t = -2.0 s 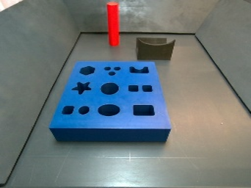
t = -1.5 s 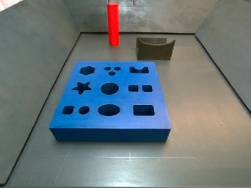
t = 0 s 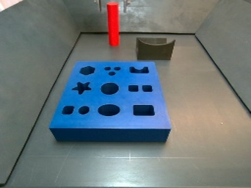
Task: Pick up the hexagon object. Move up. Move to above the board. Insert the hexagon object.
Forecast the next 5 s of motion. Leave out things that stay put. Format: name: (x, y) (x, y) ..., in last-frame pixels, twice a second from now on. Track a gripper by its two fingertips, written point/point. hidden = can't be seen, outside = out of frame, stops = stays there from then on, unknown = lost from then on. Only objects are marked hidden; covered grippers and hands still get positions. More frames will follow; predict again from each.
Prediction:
red hexagonal peg: (113, 24) (112, 24) (112, 24) (112, 22) (111, 13) (109, 8) (106, 4) (103, 1) (107, 0) (112, 0) (121, 0)
gripper: (124, 13)/(102, 12) (118, 14)/(108, 14) (117, 14)/(107, 14) (117, 14)/(107, 14) outside outside outside outside outside outside outside

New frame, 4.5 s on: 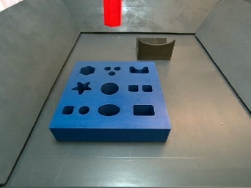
red hexagonal peg: (112, 0) (121, 0) (106, 3) (90, 18) (81, 35) (84, 38) (84, 40) (82, 40) (86, 44) (91, 49) (95, 53)
blue board with shaped holes: (111, 100) (111, 100) (111, 100) (111, 100) (111, 100) (111, 100) (111, 100) (111, 100) (114, 100) (116, 100) (118, 99)
gripper: outside outside outside (100, 10)/(82, 8) (89, 26)/(72, 25) (92, 24)/(75, 23) (95, 25)/(78, 24) (91, 28)/(74, 26) (98, 33)/(82, 32) (101, 35)/(85, 34) (105, 42)/(90, 40)

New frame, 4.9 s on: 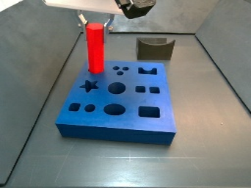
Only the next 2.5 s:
red hexagonal peg: (96, 53) (90, 55) (86, 57) (84, 59) stops
blue board with shaped holes: (118, 100) (115, 97) (112, 96) (111, 97) stops
gripper: (105, 42)/(90, 40) (102, 41)/(87, 40) (94, 46)/(79, 45) (92, 48)/(77, 47) (90, 46)/(75, 46) (91, 48)/(76, 48)

